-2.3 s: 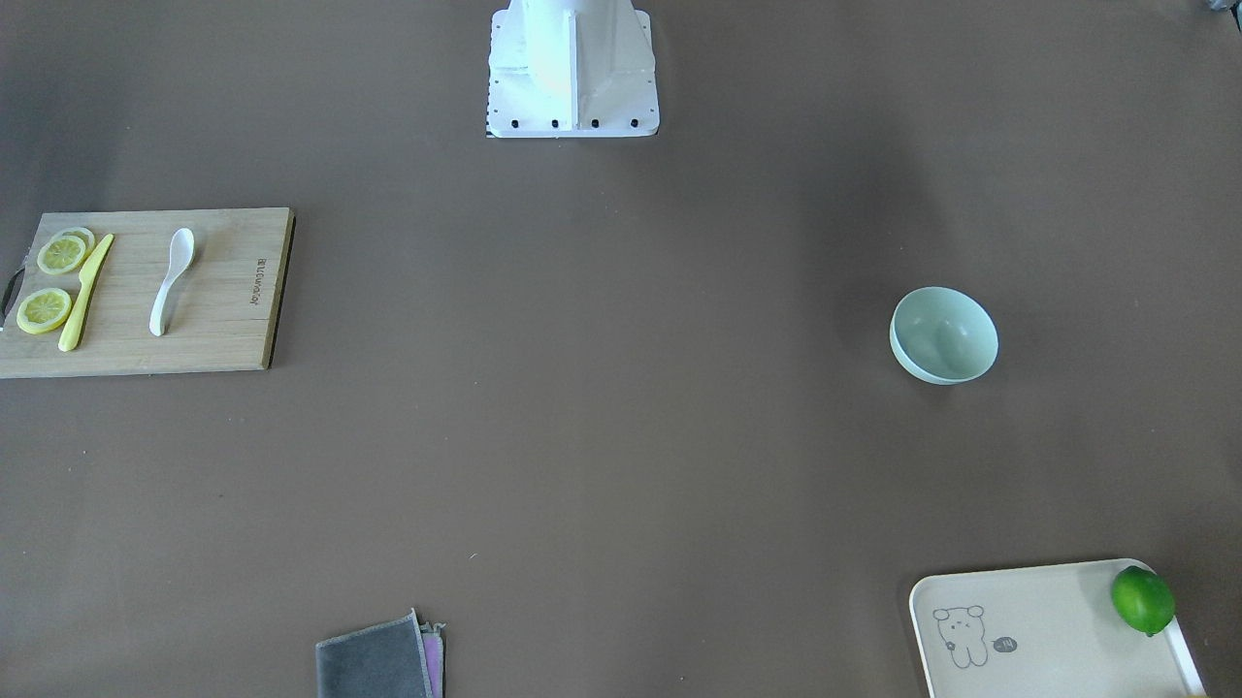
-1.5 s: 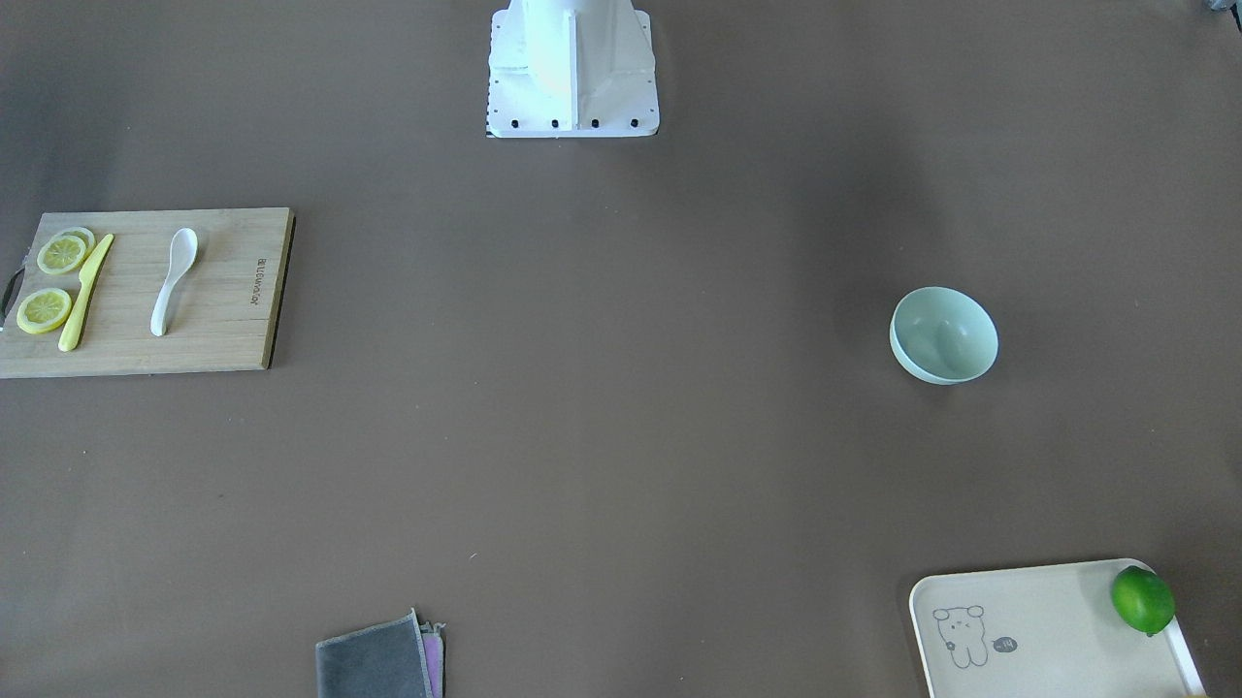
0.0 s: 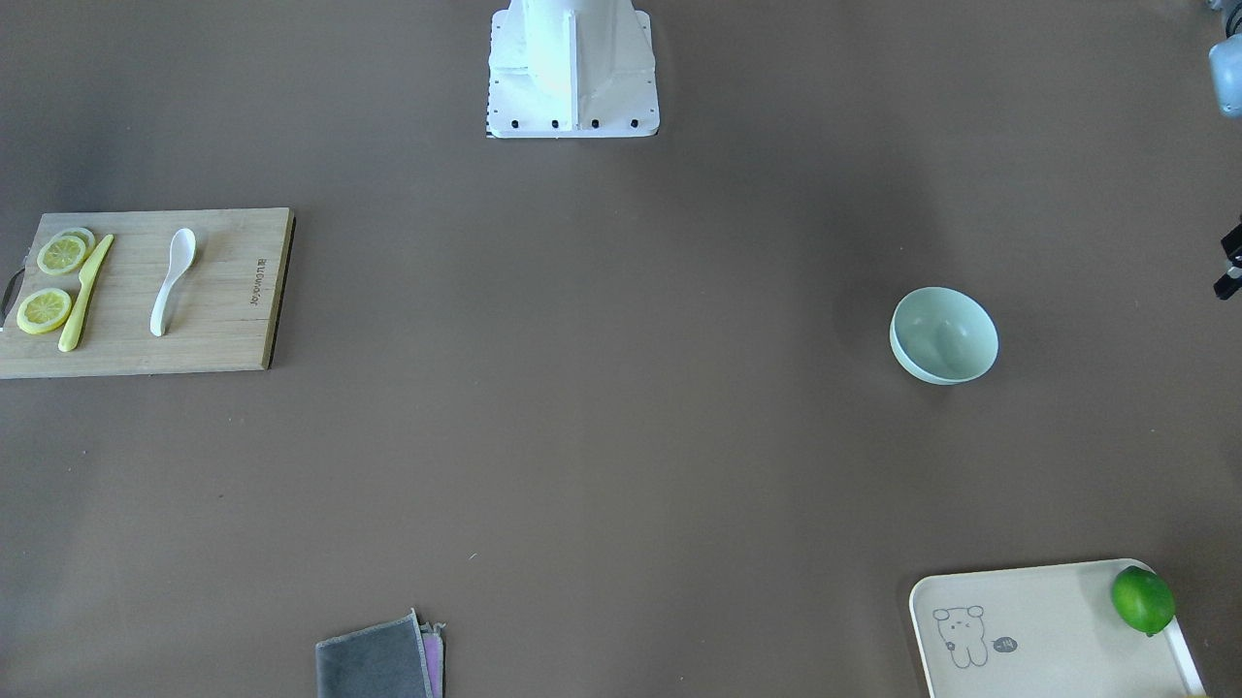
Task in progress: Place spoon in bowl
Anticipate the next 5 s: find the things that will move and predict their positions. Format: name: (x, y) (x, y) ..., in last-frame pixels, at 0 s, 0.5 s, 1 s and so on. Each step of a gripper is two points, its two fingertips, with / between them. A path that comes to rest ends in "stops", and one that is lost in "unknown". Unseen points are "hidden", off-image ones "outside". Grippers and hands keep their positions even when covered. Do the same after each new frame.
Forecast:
pale green bowl: (943, 335) (943, 335) (923, 338) (892, 341) (860, 345) (692, 327) (598, 309) (578, 306) stops
robot's left gripper: outside/(1221, 295) (1105, 346)/(1038, 321) (1033, 356)/(979, 335) (994, 352)/(983, 348) (920, 363)/(918, 362) (745, 343)/(742, 342) (637, 314)/(635, 313) (632, 310)/(620, 308) (762, 317)/(695, 299) (1072, 321)/(994, 292) (1134, 316)/(1055, 286)
robot's right gripper: outside (26, 298)/outside (52, 301)/outside (53, 300)/outside (54, 300)/outside (54, 300)/outside (55, 302)/outside (55, 302)/outside (84, 296)/(3, 299) (161, 281)/(87, 277) (180, 288)/(117, 283)

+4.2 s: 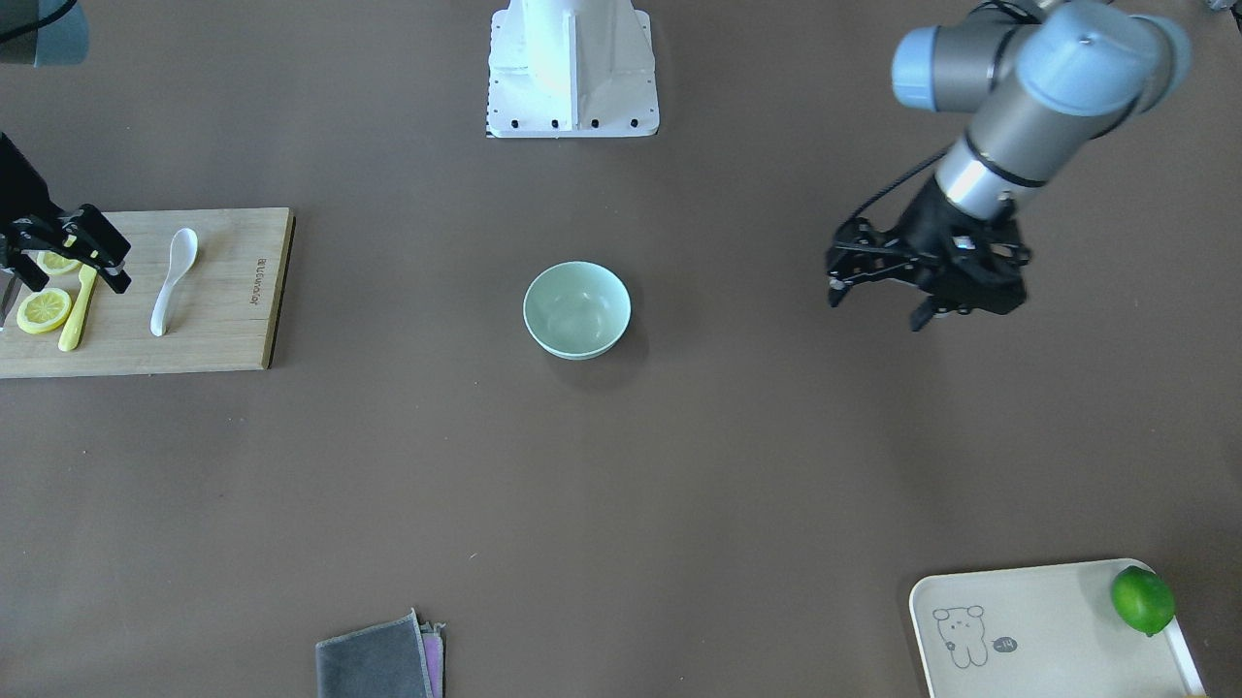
white spoon: (173, 277) (173, 277) (173, 277) (174, 277) (193, 279) (253, 283) (349, 287) (479, 309) (558, 323) stops
robot's left gripper: (907, 323)/(833, 300) (1122, 317)/(1043, 288) (1135, 316)/(1056, 286) (1135, 317)/(1056, 287) (1134, 316)/(1054, 286) (1132, 316)/(1053, 286) (1130, 317)/(1052, 287) (1130, 317)/(1051, 288) (1129, 318)/(1051, 289) (1131, 319)/(1053, 290) (1195, 309)/(1112, 280)
robot's right gripper: (122, 289)/(45, 288) (167, 275)/(97, 272) (185, 299)/(131, 293) (181, 303)/(155, 300) (178, 301)/(166, 300) (269, 315)/(257, 312) (425, 314)/(413, 308) (532, 316)/(522, 309) (563, 323)/(524, 303) (551, 336)/(485, 307) (405, 350)/(325, 331)

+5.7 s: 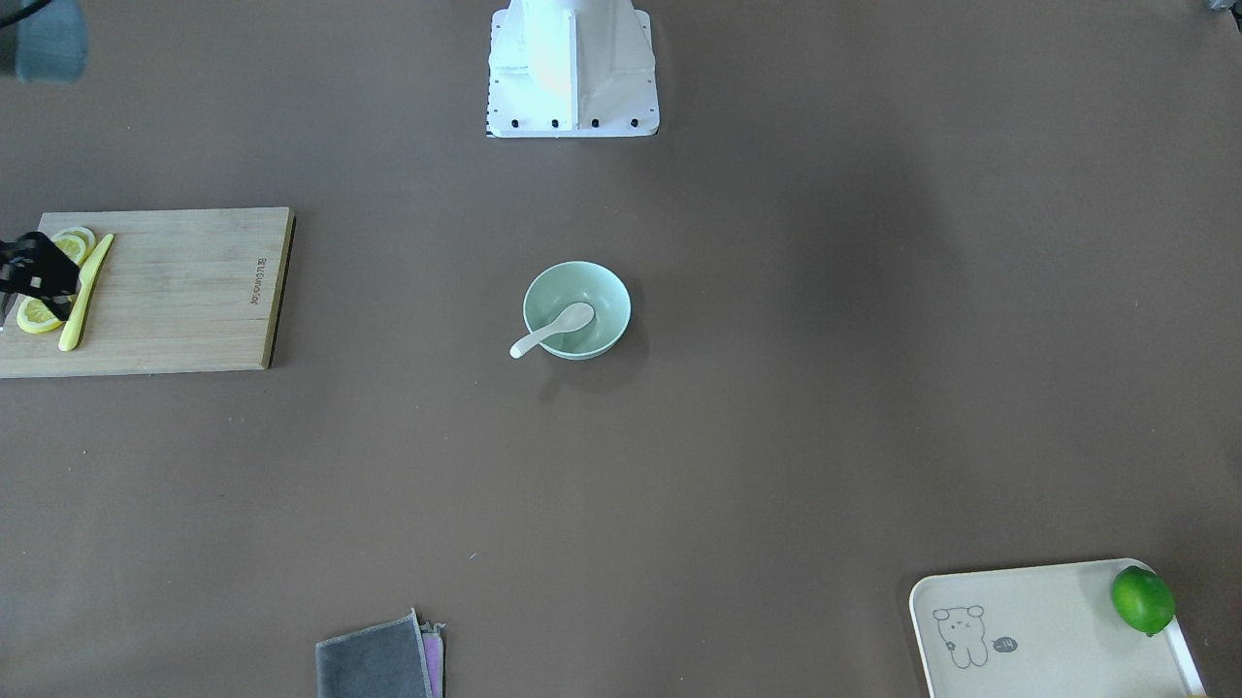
robot's right gripper: (63, 312)/outside outside outside outside outside outside outside stops

